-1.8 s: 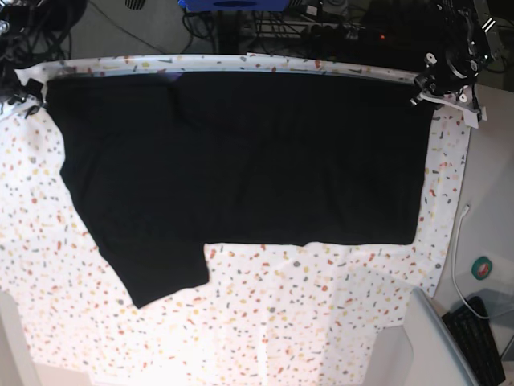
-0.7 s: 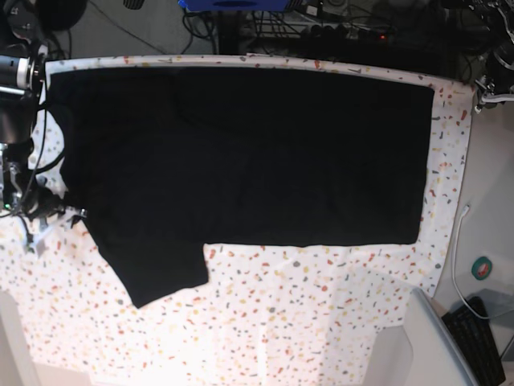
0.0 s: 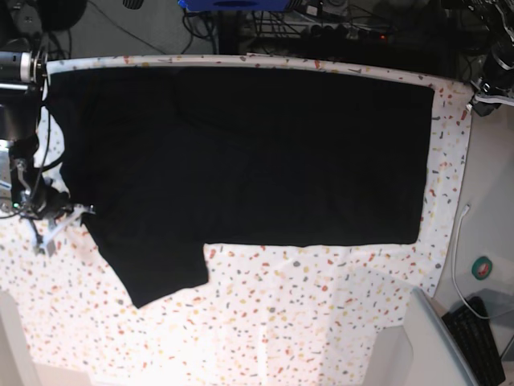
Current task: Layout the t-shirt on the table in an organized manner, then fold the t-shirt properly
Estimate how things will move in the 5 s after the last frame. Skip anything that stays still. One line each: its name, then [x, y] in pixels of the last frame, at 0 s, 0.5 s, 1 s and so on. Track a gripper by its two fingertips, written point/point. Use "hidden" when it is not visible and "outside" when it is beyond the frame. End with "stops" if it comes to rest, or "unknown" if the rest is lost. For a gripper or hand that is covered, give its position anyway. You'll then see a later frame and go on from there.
robot's left gripper: [481, 113]/[481, 113] [481, 112]/[481, 112] [478, 109]/[478, 109] [478, 108]/[478, 108] [479, 106]/[479, 106] [479, 103]/[478, 103] [461, 111]/[461, 111] [458, 203]/[430, 221] [439, 216]/[412, 236] [430, 213]/[409, 226] [424, 200]/[423, 200]
robot's right gripper: [83, 222]/[63, 218] [77, 216]/[75, 216] [82, 194]/[80, 194] [105, 183]/[81, 178] [105, 218]/[84, 207] [116, 218]/[102, 211] [109, 214]/[108, 214] [99, 229]/[99, 229] [95, 225]/[95, 225] stops

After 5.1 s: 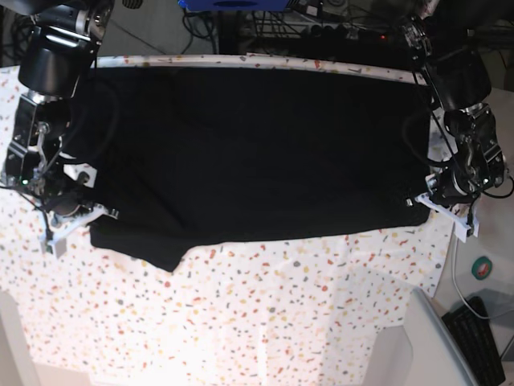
black t-shirt: [239, 158] [237, 157] [235, 156] [235, 157] [235, 157] [233, 165] [232, 170] [235, 166] [238, 156] [237, 134] [239, 132]
robot's left gripper: [429, 202]/[428, 203] [426, 171]/[420, 172] [442, 197]/[416, 209] [433, 202]/[408, 216] [403, 216]/[402, 216] [405, 256]/[404, 257] [409, 250]/[408, 250] [431, 242]/[430, 243] [436, 211]/[435, 211] [441, 177]/[440, 177] [438, 169]/[437, 170]
robot's right gripper: [95, 226]/[95, 225] [95, 225]/[95, 225] [95, 225]/[95, 225] [95, 226]/[95, 226] [95, 225]/[95, 225] [95, 258]/[94, 258] [93, 264]/[93, 264] [94, 269]/[94, 269] [87, 241]/[87, 241] [82, 182]/[82, 182] [89, 157]/[89, 157]

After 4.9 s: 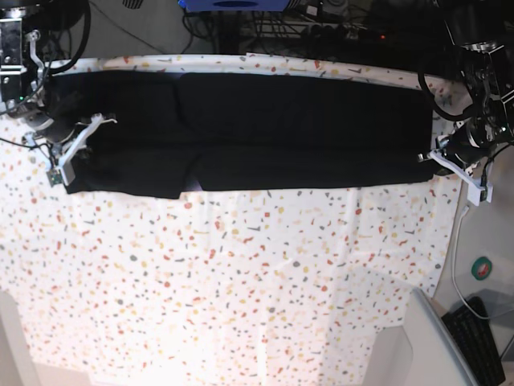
black t-shirt: [239, 132] [239, 132] [239, 131] [239, 131] [237, 131] [237, 131] [237, 131] [242, 131] [241, 133] [229, 133] [221, 133]
robot's left gripper: [438, 171]/[437, 172] [429, 163]/[428, 164] [483, 178]/[450, 190] [405, 147]/[405, 147] [427, 163]/[427, 163] [459, 145]/[426, 154] [432, 152]/[400, 162] [412, 155]/[410, 156] [429, 161]/[426, 161] [328, 162]/[325, 162] [301, 166]/[298, 166]
robot's right gripper: [90, 160]/[89, 160] [89, 150]/[89, 150] [75, 181]/[56, 179] [75, 190]/[74, 190] [64, 203]/[63, 203] [66, 199]/[66, 199] [67, 197]/[66, 197] [68, 188]/[67, 188] stops

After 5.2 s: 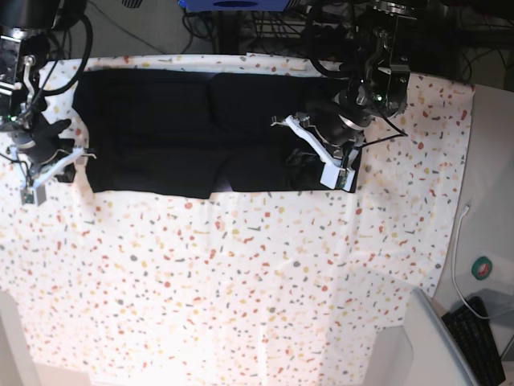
black t-shirt: [219, 133] [218, 133] [218, 133] [218, 133] [218, 133] [218, 133] [218, 133] [218, 134] [218, 134] [210, 135] [203, 145]
robot's left gripper: [291, 163]/[288, 163] [289, 163]/[286, 162] [295, 164]/[279, 161] [310, 184]/[287, 178] [420, 139]/[420, 139] [413, 141]/[413, 141] [376, 137]/[376, 137] [357, 146]/[357, 146] [358, 146]/[358, 146] [356, 146]/[356, 146] [319, 150]/[319, 150]
robot's right gripper: [68, 185]/[67, 185] [68, 185]/[67, 185] [68, 185]/[67, 185] [73, 178]/[72, 178] [88, 168]/[63, 157] [106, 150]/[80, 143] [122, 139]/[96, 140] [128, 145]/[106, 142] [127, 146]/[118, 144] [121, 143]/[119, 143] [139, 169]/[136, 168]

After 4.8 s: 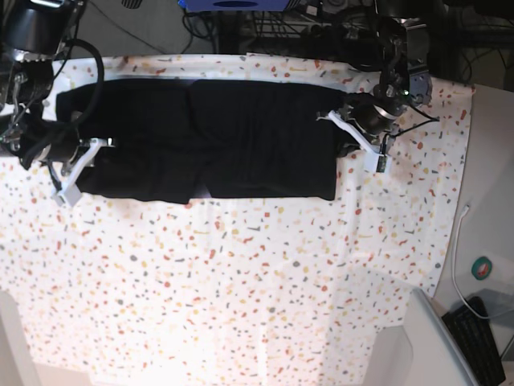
black t-shirt: [201, 141] [207, 150] [222, 153] [229, 150] [230, 149] [230, 148] [231, 148] [232, 148] stops
robot's left gripper: [330, 149]/[330, 149] [290, 152]/[290, 152] [279, 157]/[279, 157] [277, 157]/[277, 157] [281, 152]/[281, 152] [336, 137]/[336, 137] [308, 144]/[308, 144] [323, 144]/[323, 144] [408, 127]/[408, 127] [434, 117]/[433, 117] [433, 118]/[433, 118]
robot's right gripper: [117, 160]/[115, 159] [173, 183]/[170, 182] [215, 191]/[212, 190] [229, 176]/[226, 175] [225, 170]/[222, 168] [227, 177]/[224, 176] [233, 165]/[230, 164] [230, 163]/[227, 162] [237, 166]/[221, 158] [252, 179]/[221, 165] [328, 169]/[290, 168]

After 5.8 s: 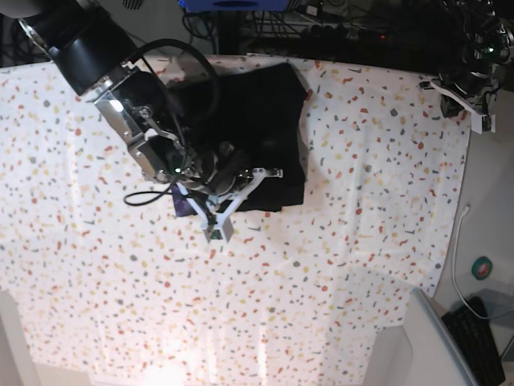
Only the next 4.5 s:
black t-shirt: [237, 142] [239, 140] [239, 139] [239, 139] [239, 138] [237, 139] [235, 139] [227, 140] [202, 142] [198, 138]
robot's left gripper: [448, 115]/[448, 115] [447, 113]/[447, 113] [408, 124]/[408, 124] [367, 137]/[345, 136] [318, 147]/[285, 144] [279, 148]/[275, 148] [288, 203]/[285, 199] [217, 175]/[218, 170] [189, 171]/[190, 166] [184, 182]/[189, 166]
robot's right gripper: [250, 195]/[250, 195] [306, 183]/[306, 183] [287, 191]/[287, 191] [173, 194]/[173, 194] [151, 171]/[151, 171] [111, 172]/[111, 172] [59, 159]/[59, 159] [49, 142]/[49, 142] [54, 133]/[54, 133] [54, 133]/[54, 133]

